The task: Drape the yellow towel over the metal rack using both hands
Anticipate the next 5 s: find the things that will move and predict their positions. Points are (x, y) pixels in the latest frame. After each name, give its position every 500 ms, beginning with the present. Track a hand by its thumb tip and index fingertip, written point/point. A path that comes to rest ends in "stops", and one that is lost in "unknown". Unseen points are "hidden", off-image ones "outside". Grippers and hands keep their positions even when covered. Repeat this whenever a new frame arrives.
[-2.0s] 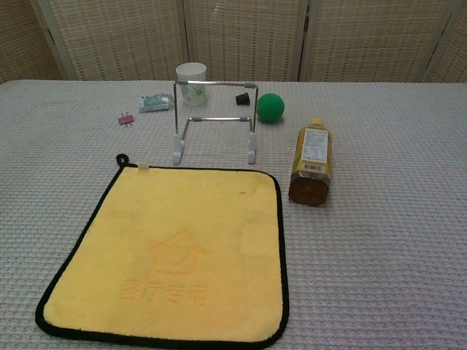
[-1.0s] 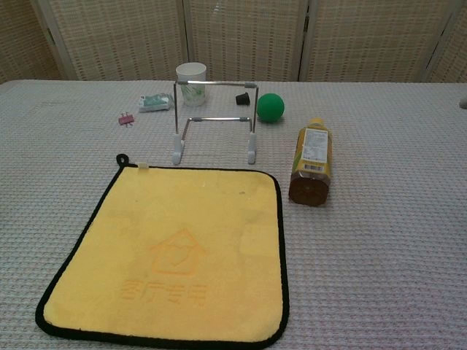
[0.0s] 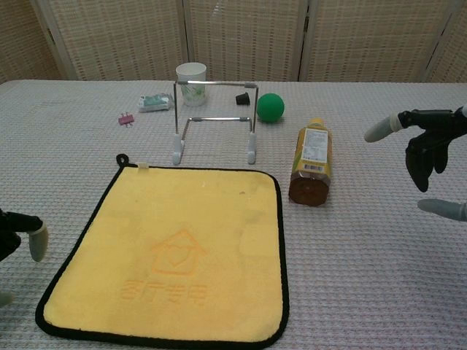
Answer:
yellow towel with dark backing: (177, 254) (177, 254) (177, 254) (177, 254) (177, 253) (177, 252) (177, 252) (177, 252) (177, 251) (176, 248) (175, 232)
left robot hand: (12, 297)/(37, 260) (29, 325)/(54, 286) (33, 336)/(58, 297) (45, 330)/(68, 294) (60, 325)/(71, 298) (73, 320)/(69, 303) (77, 320)/(67, 304) (79, 320)/(68, 304) (78, 320)/(67, 304) (74, 313)/(63, 296) (72, 272)/(59, 256)
right robot hand: (419, 204)/(366, 139) (409, 219)/(355, 155) (406, 223)/(351, 159) (399, 225)/(345, 162) (380, 233)/(326, 173) (340, 267)/(293, 220) (303, 316)/(266, 285) (292, 337)/(256, 303) (281, 337)/(253, 310) (265, 322)/(250, 306) (254, 273)/(247, 261)

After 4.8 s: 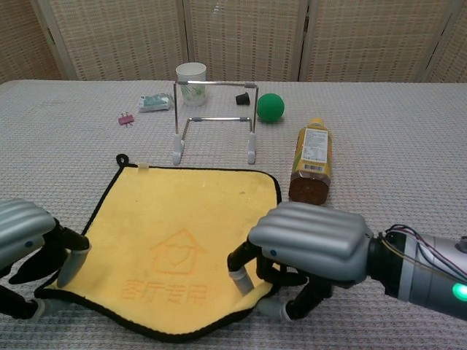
yellow towel with dark backing: (175, 244) (174, 214) (182, 150) (204, 109) (218, 89) (223, 78) (220, 77) (215, 81) (211, 104) (209, 119) (209, 119)
left robot hand: (71, 301)/(61, 285) (72, 229)/(58, 211) (106, 101)/(85, 83) (139, 36)/(119, 20) (150, 11)/(133, 6) (150, 4)/(136, 0) (143, 8)/(130, 0) (137, 15)/(126, 5) (134, 35)/(128, 3) (119, 52)/(119, 0) (73, 69)/(76, 10)
right robot hand: (255, 304)/(248, 294) (252, 227)/(246, 213) (270, 104)/(269, 87) (290, 43)/(291, 25) (299, 14)/(298, 7) (296, 4)/(294, 0) (287, 10)/(284, 0) (276, 21)/(275, 7) (277, 47)/(271, 5) (303, 63)/(295, 0) (372, 72)/(353, 7)

